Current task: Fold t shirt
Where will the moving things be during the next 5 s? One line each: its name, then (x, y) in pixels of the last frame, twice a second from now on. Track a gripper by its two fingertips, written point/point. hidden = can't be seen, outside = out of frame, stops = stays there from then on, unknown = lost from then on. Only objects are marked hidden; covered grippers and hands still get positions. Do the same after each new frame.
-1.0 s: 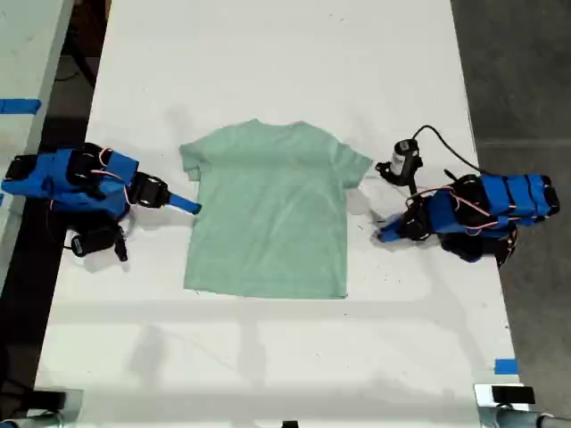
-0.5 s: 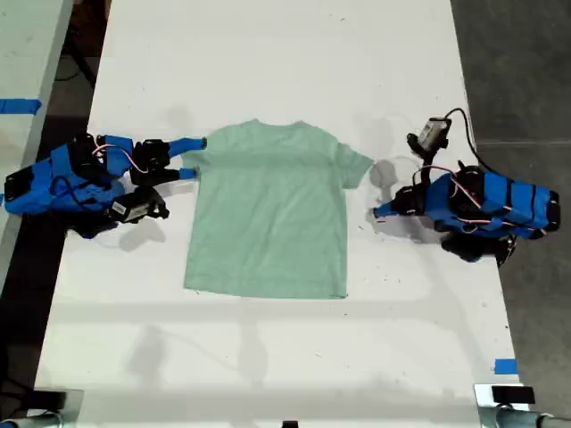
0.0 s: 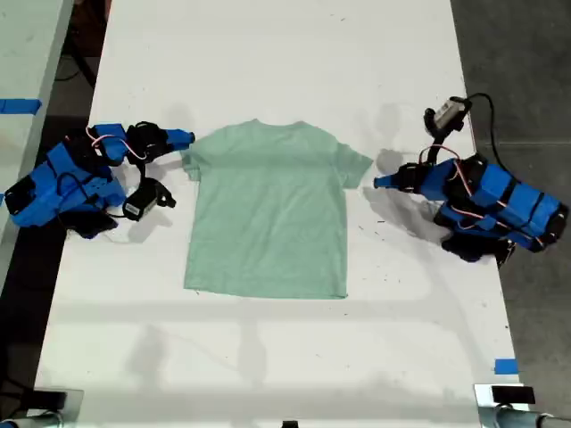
robot's left gripper: (192, 143)/(193, 141) (195, 145)/(199, 141) (196, 146)/(199, 144) (196, 147)/(199, 144) (196, 147)/(199, 145) (190, 133)/(190, 133) stops
robot's right gripper: (387, 183)/(381, 182) (378, 161)/(361, 159) (343, 138)/(342, 137) (286, 187)/(284, 188) (320, 153)/(297, 157) (384, 193)/(382, 193) (385, 187)/(384, 187) stops

